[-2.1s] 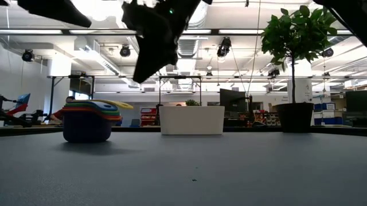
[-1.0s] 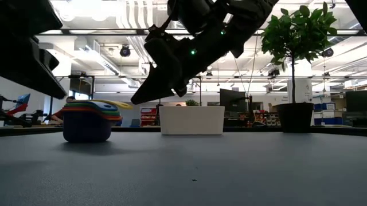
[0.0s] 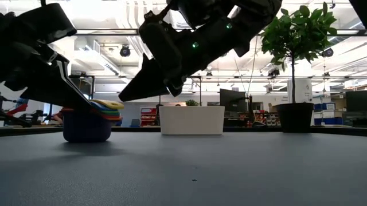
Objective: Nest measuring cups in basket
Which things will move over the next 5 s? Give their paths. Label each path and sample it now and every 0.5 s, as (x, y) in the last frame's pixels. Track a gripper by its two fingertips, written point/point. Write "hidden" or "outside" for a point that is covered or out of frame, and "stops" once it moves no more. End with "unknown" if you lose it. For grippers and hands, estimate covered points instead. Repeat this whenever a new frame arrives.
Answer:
stack of colorful measuring cups: (89, 121) (89, 121) (89, 121) (89, 121) (89, 121) (89, 120) (89, 120) (92, 120) (91, 120) (95, 107) (124, 86)
yellow measuring cup: (97, 106) (96, 106) (96, 106) (96, 106) (96, 106) (96, 106) (96, 105) (99, 106) (99, 106) (102, 94) (130, 72)
robot's left gripper: (88, 107)/(88, 107) (91, 106)/(91, 106) (80, 99)/(80, 99) (72, 67)/(67, 68) (82, 72)/(64, 79) (84, 95)/(65, 106) (87, 106)/(70, 120) (85, 114)/(75, 123) (83, 114)/(79, 119) (88, 97)/(84, 101) (117, 69)/(114, 72)
robot's right gripper: (120, 91)/(120, 92) (123, 101)/(123, 101) (134, 92)/(135, 92) (147, 56)/(147, 56) (185, 8)/(185, 8) outside outside stops

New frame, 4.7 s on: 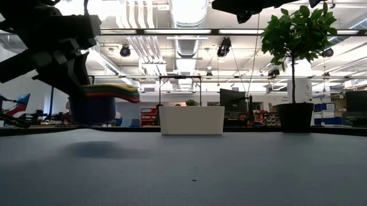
stack of colorful measuring cups: (97, 104) (141, 73) (177, 73) (188, 88) (185, 100) (183, 106) (188, 114) (186, 118) hidden hidden hidden
yellow measuring cup: (104, 90) (148, 60) (182, 60) (193, 78) (190, 92) (188, 98) (192, 104) (191, 108) hidden hidden hidden
robot's left gripper: (90, 96)/(86, 100) (138, 60)/(137, 62) (178, 58)/(179, 57) (189, 83)/(191, 84) (184, 94)/(187, 95) (181, 99)/(184, 100) (186, 105)/(188, 106) (184, 109)/(186, 110) (184, 109)/(186, 111) (183, 103)/(186, 105) (184, 51)/(186, 51)
robot's right gripper: (211, 1)/(211, 1) outside outside (223, 3)/(223, 3) (225, 9)/(225, 9) (225, 8)/(225, 9) (225, 8)/(225, 8) (225, 8)/(225, 8) (225, 8)/(225, 9) (225, 8)/(225, 9) (226, 12)/(225, 13)

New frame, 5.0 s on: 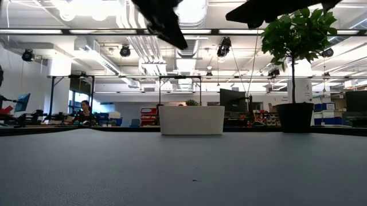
robot's left gripper: (184, 51)/(186, 51) (137, 27)/(135, 25) (107, 31)/(106, 31) (95, 36)/(95, 36) (87, 31)/(87, 31) (87, 40)/(87, 40) stops
robot's right gripper: (226, 12)/(225, 13) (226, 30)/(226, 30) (244, 32)/(244, 32) (269, 38)/(269, 38) (282, 36)/(282, 37) (287, 35)/(287, 35) (289, 61)/(289, 61) (280, 79)/(280, 79) (281, 82)/(281, 82) stops

